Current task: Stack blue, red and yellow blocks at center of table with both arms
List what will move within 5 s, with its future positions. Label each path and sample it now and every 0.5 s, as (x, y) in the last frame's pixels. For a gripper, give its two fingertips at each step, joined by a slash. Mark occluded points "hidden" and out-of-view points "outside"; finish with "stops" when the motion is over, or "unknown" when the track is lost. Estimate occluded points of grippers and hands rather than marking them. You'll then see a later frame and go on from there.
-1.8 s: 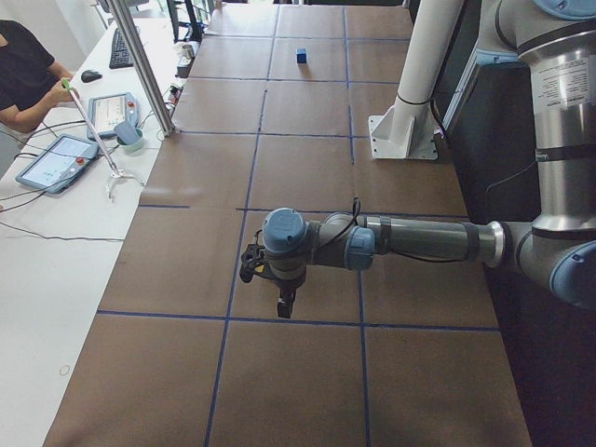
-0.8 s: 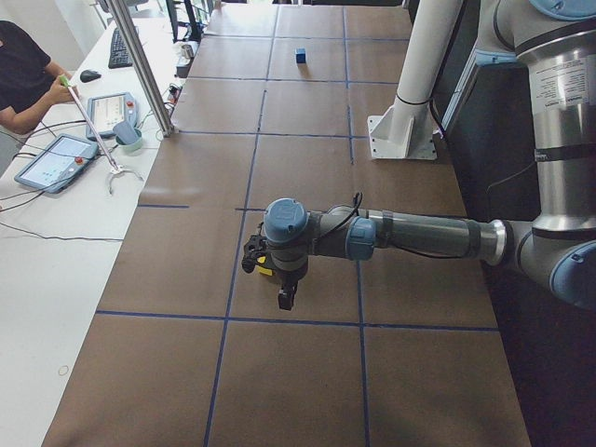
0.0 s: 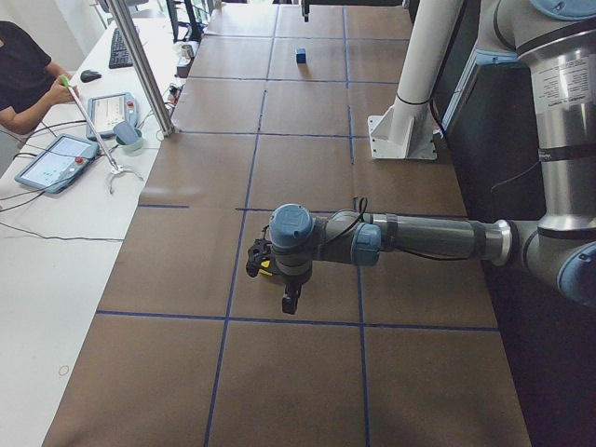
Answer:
blue block: (301, 56) (301, 56) (301, 56) (301, 56) (301, 56) (295, 65) (290, 81) (289, 111) (291, 130) stops
robot's left gripper: (293, 308)/(302, 276) (290, 303)/(299, 272) (289, 301)/(298, 270) (288, 300)/(297, 269) (287, 300)/(297, 269) (287, 300)/(297, 269) (285, 301)/(295, 270) (285, 301)/(295, 270) stops
robot's right gripper: (310, 25)/(308, 19) (305, 42)/(304, 35) (304, 54)/(302, 46) (305, 60)/(303, 51) (306, 62)/(305, 56) (301, 66)/(299, 61) (295, 95)/(295, 90) (292, 127)/(294, 121) (294, 137)/(296, 130) stops

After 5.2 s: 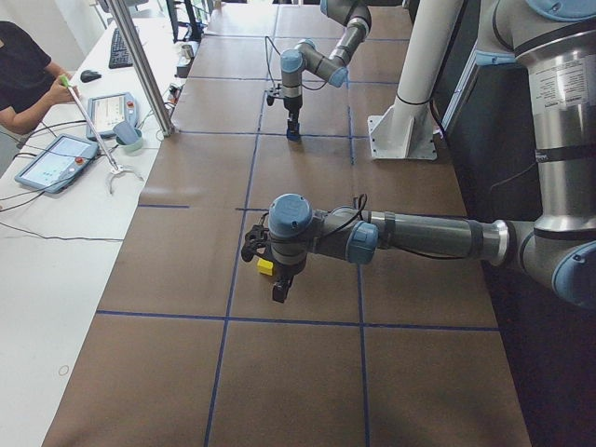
red block: hidden hidden hidden (291, 230) (288, 218) (284, 205) (287, 174) (293, 133) (294, 126) (294, 119) (294, 120)
robot's left gripper: (281, 286)/(293, 258) (279, 245)/(289, 221) (281, 242)/(294, 222) (288, 244)/(302, 225) (291, 243)/(304, 225) (284, 218)/(292, 208) (278, 173)/(284, 163) (295, 139)/(297, 129) (299, 127)/(301, 118) (296, 125)/(297, 117) (295, 127)/(296, 119)
robot's right gripper: (294, 135)/(297, 124) (294, 102)/(296, 94) (296, 88)/(298, 80) (297, 89)/(299, 81) (298, 90)/(300, 82) (298, 89)/(300, 81) (296, 79)/(299, 71) (298, 61)/(299, 53) stops

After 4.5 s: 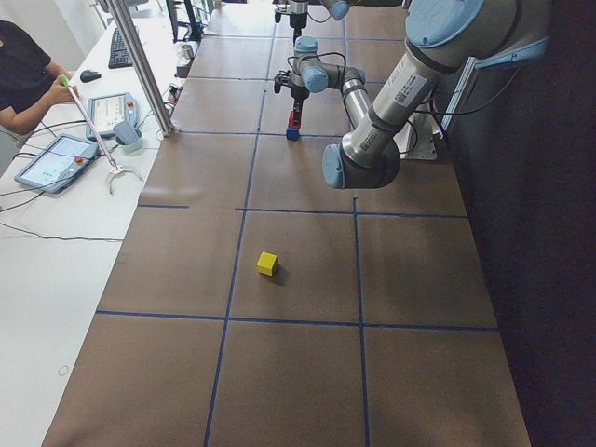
robot's left gripper: (296, 125)/(297, 117) (295, 127)/(296, 119) (294, 126)/(295, 119) (295, 126)/(296, 118) (293, 127)/(294, 118) (291, 121)/(293, 108) (282, 120)/(286, 105) (270, 158)/(279, 143) (258, 217)/(270, 198) (256, 259)/(265, 236) (260, 274)/(268, 250)

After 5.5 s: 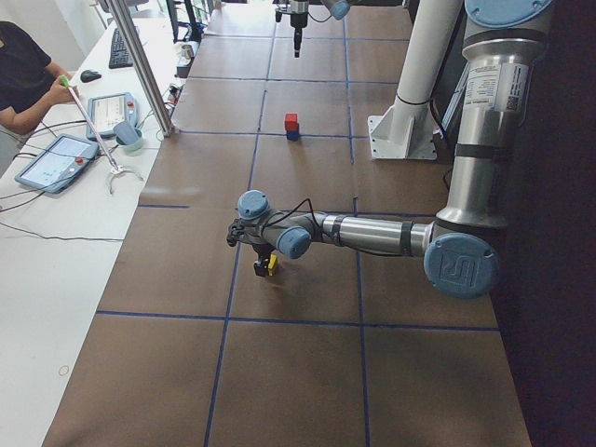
yellow block: (267, 264) (260, 234) (254, 204) (270, 157) (289, 118) (294, 112) stops
robot's left gripper: (267, 274)/(276, 251) (267, 273)/(274, 256) (253, 238)/(258, 226) (268, 158)/(270, 147) (293, 123)/(293, 114) (298, 116)/(298, 108) (293, 117)/(294, 109) (292, 118)/(293, 110) (293, 118)/(293, 104) (288, 115)/(289, 99) (291, 142)/(295, 125)
robot's right gripper: (299, 60)/(300, 52) (299, 59)/(300, 51) (299, 57)/(300, 50) (297, 53)/(299, 45) (294, 43)/(295, 35) (294, 43)/(295, 35) (294, 43)/(295, 35) (294, 43)/(295, 35) (294, 43)/(295, 35) stops

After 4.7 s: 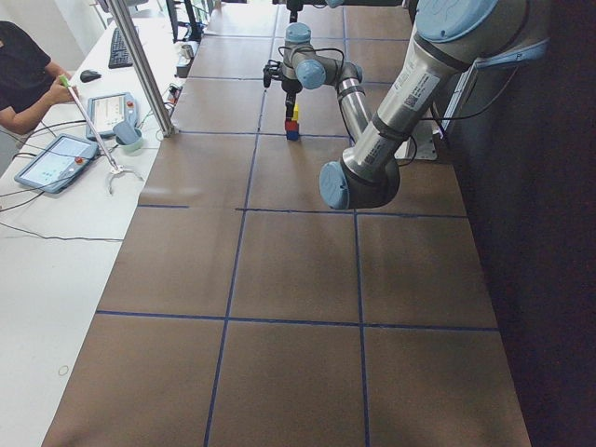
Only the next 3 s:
robot's left gripper: (289, 121)/(290, 105) (290, 157)/(296, 140) (283, 212)/(293, 191) (274, 276)/(284, 247) (279, 311)/(284, 278) (288, 319)/(291, 286) (285, 316)/(290, 283)
robot's right gripper: (294, 43)/(295, 34) (298, 33)/(297, 25) (309, 13)/(307, 6) (316, 6)/outside stops

